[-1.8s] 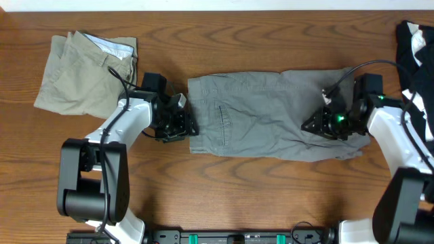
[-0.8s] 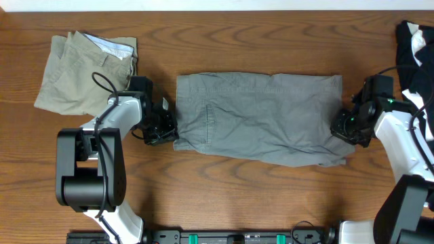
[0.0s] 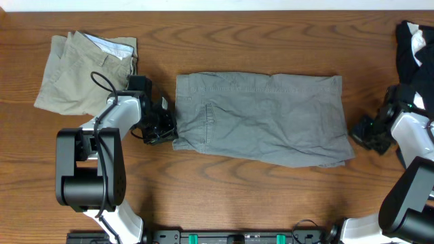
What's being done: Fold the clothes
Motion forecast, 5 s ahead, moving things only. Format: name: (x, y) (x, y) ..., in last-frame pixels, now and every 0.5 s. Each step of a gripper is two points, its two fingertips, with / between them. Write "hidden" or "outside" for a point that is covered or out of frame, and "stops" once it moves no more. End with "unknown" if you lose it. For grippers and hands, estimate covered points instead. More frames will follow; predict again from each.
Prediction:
grey shorts: (262, 118) (262, 118) (263, 118) (268, 120) (275, 122) stops
robot's left gripper: (176, 136)/(178, 136) (195, 105)/(199, 104) (224, 126)/(227, 125) (208, 125)/(210, 124) (205, 93)/(207, 93) (237, 93)/(238, 94) (210, 105)/(211, 105) (184, 107)/(197, 103) (173, 117)/(190, 112) (186, 117)/(200, 112) (200, 115)/(207, 112)
robot's right gripper: (355, 138)/(355, 138) (307, 108)/(307, 108) (277, 128)/(277, 128) (321, 134)/(321, 134) (308, 111)/(308, 111) (279, 100)/(279, 100) (332, 110)/(332, 110) (331, 104)/(332, 104) (303, 119)/(305, 120) (295, 134)/(295, 134) (295, 134)/(295, 134)

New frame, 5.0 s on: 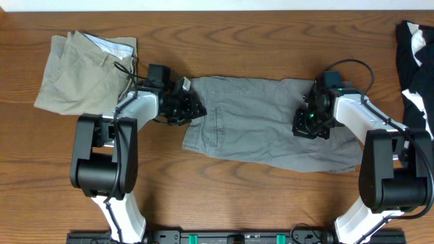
grey shorts: (273, 123) (271, 127) (202, 116) (218, 125) (220, 124) (220, 124) (220, 124) (230, 122) (245, 119) stops
robot's left gripper: (200, 115)/(207, 112) (195, 128)/(196, 127) (154, 87)/(155, 87) (208, 96)/(209, 96) (236, 112)/(247, 114) (199, 92)/(201, 92) (200, 120)/(204, 119) (202, 137)/(206, 137) (206, 130)/(210, 129) (214, 118)/(220, 118) (213, 135)/(219, 135)
robot's right gripper: (295, 134)/(295, 134) (296, 135)/(296, 135) (310, 107)/(310, 107) (310, 110)/(310, 110) (310, 112)/(310, 112) (295, 106)/(295, 106) (248, 90)/(248, 90) (268, 115)/(268, 115) (275, 105)/(275, 105) (280, 130)/(280, 130) (281, 125)/(281, 125)

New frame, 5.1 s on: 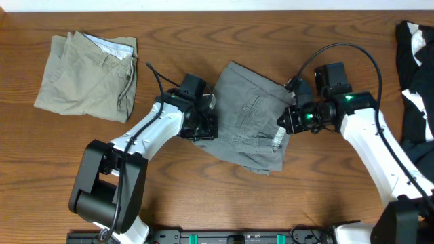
grey shorts: (245, 119) (245, 119) (245, 119) (245, 119) (245, 119) (246, 118) (249, 118) (247, 125) (242, 134) (240, 136) (237, 138)
robot's left gripper: (213, 134)/(219, 135) (215, 131)/(220, 131) (203, 126)/(216, 125) (197, 115)/(215, 114) (192, 117)/(208, 113) (201, 139)/(213, 138) (202, 127)/(214, 127) (191, 116)/(205, 115) (187, 140)/(204, 134) (176, 154)/(197, 144) (205, 148)/(217, 136)
robot's right gripper: (277, 123)/(277, 123) (278, 158)/(278, 158) (285, 125)/(285, 125) (265, 108)/(265, 108) (263, 120)/(263, 120) (273, 91)/(273, 91) (286, 101)/(286, 101) (291, 123)/(291, 123) (274, 136)/(274, 136) (271, 137)/(271, 137) (270, 136)/(270, 136)

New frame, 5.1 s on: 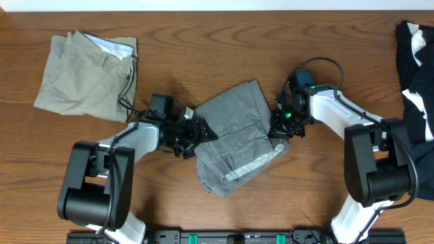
grey shorts: (238, 138) (202, 92) (145, 47) (107, 65) (86, 79) stops
robot's left gripper: (207, 148)/(218, 139) (214, 138)/(215, 137) (138, 52)/(139, 52) (86, 104)/(92, 88) (72, 111)/(77, 90) (113, 114)/(148, 112) (97, 122)/(137, 115) stops
robot's right gripper: (269, 136)/(269, 136) (272, 131)/(272, 131) (290, 96)/(290, 96) (290, 103)/(290, 103) (289, 94)/(289, 94) (286, 79)/(294, 78) (287, 80)/(320, 71) (290, 82)/(324, 75) (317, 115)/(358, 111) (318, 137)/(357, 135) (310, 139)/(346, 137)

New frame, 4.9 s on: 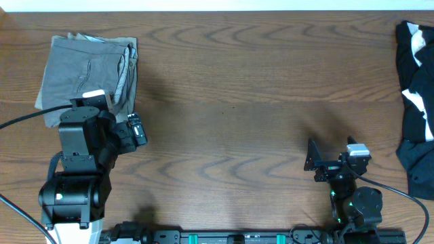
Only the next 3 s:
robot's left gripper: (97, 122)/(137, 115) (97, 122)/(137, 115) (97, 122)/(137, 115) (86, 120)/(126, 111) (87, 140)/(125, 131) (98, 140)/(133, 133) (104, 142)/(139, 135)

